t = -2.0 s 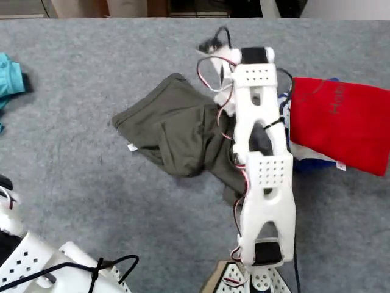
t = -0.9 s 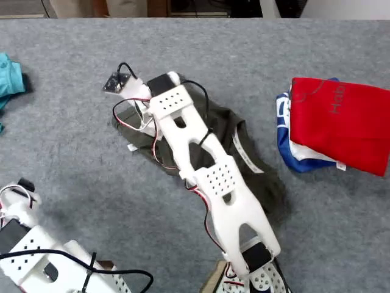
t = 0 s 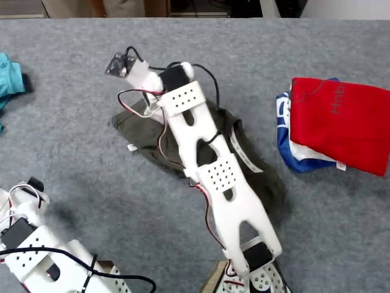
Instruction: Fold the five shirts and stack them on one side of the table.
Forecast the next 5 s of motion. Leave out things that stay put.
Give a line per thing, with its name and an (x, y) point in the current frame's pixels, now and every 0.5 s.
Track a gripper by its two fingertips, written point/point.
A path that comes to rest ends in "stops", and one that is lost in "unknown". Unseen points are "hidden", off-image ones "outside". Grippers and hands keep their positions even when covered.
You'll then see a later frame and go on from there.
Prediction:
olive green T-shirt: (207, 140) (211, 134) (220, 126) (228, 122) (227, 122) (227, 122) (227, 122) (222, 114) (217, 106) (211, 107) (202, 123)
left gripper: outside (9, 192)/(13, 189) (58, 133)/(67, 126) (108, 111)/(126, 96) (128, 102)/(147, 86) (140, 104)/(155, 89) (146, 100)/(151, 95) (131, 80)/(136, 76) (116, 61)/(122, 57) (76, 56)/(83, 52) (35, 87)/(44, 83)
right gripper: (170, 119)/(175, 115) (214, 81)/(221, 79) (263, 62)/(270, 61) (283, 55)/(291, 56) (279, 55)/(287, 55) (275, 54)/(282, 55) (275, 54)/(282, 55) (271, 39)/(279, 38) (267, 23)/(277, 21) (292, 17)/(305, 15) (314, 29)/(331, 27)

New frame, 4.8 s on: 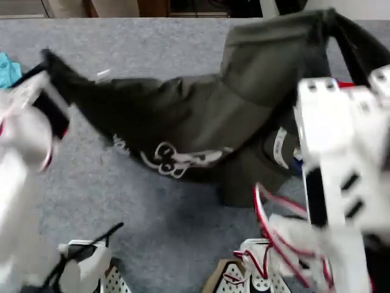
olive green T-shirt: (208, 111) (192, 142) (183, 148) (173, 141) (159, 135) (154, 126) (160, 133) (165, 150) (167, 159) (167, 162) (167, 162)
left gripper: (43, 59)/(50, 55) (24, 128)/(34, 125) (7, 151)/(15, 149) (0, 140)/(6, 138) (0, 125)/(7, 124) (10, 88)/(17, 85) (33, 94)/(39, 92) (58, 139)/(64, 136) (75, 176)/(81, 175) (77, 196)/(83, 196) (80, 203)/(86, 204)
right gripper: (319, 17)/(335, 15) (307, 46)/(325, 45) (315, 37)/(337, 34) outside outside (210, 5)/(218, 2) (220, 29)/(227, 26) (235, 79)/(242, 76) (254, 128)/(260, 125) (263, 171)/(269, 168) (261, 182)/(267, 179)

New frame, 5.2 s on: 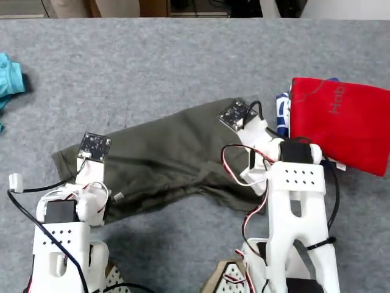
left gripper: (82, 206)/(88, 207) (85, 212)/(90, 214) (88, 217)/(93, 220) (79, 205)/(88, 207) (71, 193)/(84, 194) (72, 186)/(83, 187) (72, 178)/(83, 179) (72, 173)/(81, 172) (69, 170)/(78, 169) (67, 167)/(76, 166) (65, 166)/(74, 164)
right gripper: (260, 187)/(266, 183) (264, 186)/(271, 182) (268, 186)/(277, 181) (244, 179)/(256, 172) (225, 174)/(239, 167) (227, 182)/(239, 175) (228, 189)/(239, 184) (229, 179)/(238, 175) (229, 144)/(238, 140) (233, 125)/(241, 121) (239, 115)/(247, 113)

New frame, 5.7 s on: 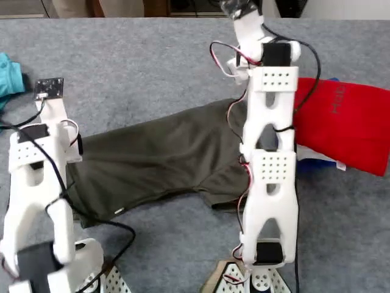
left gripper: (63, 163)/(71, 162) (69, 177)/(77, 176) (75, 191)/(83, 190) (82, 204)/(89, 204) (77, 209)/(85, 210) (71, 207)/(79, 208) (65, 199)/(73, 199) (62, 197)/(69, 197) stops
right gripper: (247, 103)/(255, 101) (250, 120)/(258, 118) (253, 137)/(261, 135) (257, 154)/(264, 151) (258, 170)/(266, 167) (261, 182)/(269, 179) (260, 190)/(268, 183) (251, 199)/(256, 188) (243, 203)/(246, 189) (238, 187)/(241, 176) (234, 172)/(236, 164)

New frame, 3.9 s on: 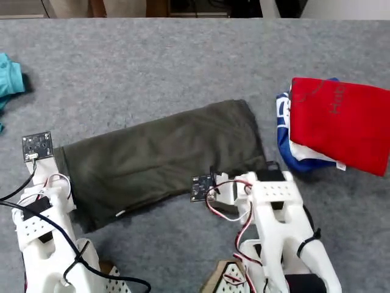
olive green T-shirt: (167, 162) (166, 161) (164, 160) (163, 159) (159, 157) stops
left gripper: (59, 197)/(67, 195) (59, 197)/(67, 196) (60, 197)/(67, 196) (60, 198)/(68, 197) (61, 197)/(69, 196) (61, 197)/(69, 196) (62, 197)/(70, 195) (65, 198)/(73, 196) (65, 198)/(73, 197) (66, 199)/(74, 198) (55, 188)/(66, 185)
right gripper: (244, 206)/(247, 191) (239, 190)/(242, 179) (235, 175)/(237, 166) (228, 153)/(230, 146) (214, 139)/(215, 132) (225, 138)/(225, 124) (230, 158)/(231, 146) (237, 172)/(239, 162) (225, 168)/(229, 160) (208, 160)/(215, 154) (216, 144)/(223, 139)

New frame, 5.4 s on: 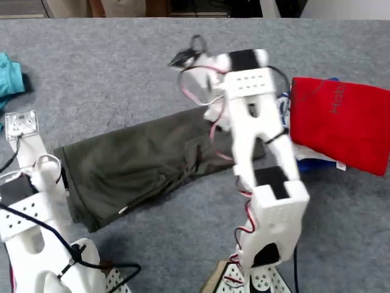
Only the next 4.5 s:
olive green T-shirt: (158, 157) (158, 157) (158, 157) (158, 157) (158, 157) (145, 160) (115, 167) (103, 169) (116, 164) (136, 160)
left gripper: (46, 179)/(60, 175) (50, 178)/(65, 171) (54, 178)/(68, 168) (57, 173)/(72, 166) (63, 172)/(72, 167) (53, 174)/(58, 170) (19, 183)/(23, 178) (19, 180)/(23, 176) (66, 154)/(72, 153) (124, 146)/(131, 147)
right gripper: (222, 131)/(230, 127) (237, 132)/(244, 128) (249, 132)/(256, 129) (249, 132)/(256, 129) (249, 132)/(256, 129) (249, 132)/(256, 129) (249, 132)/(256, 130) (247, 134)/(253, 132) (242, 137)/(248, 134) (240, 139)/(247, 135)

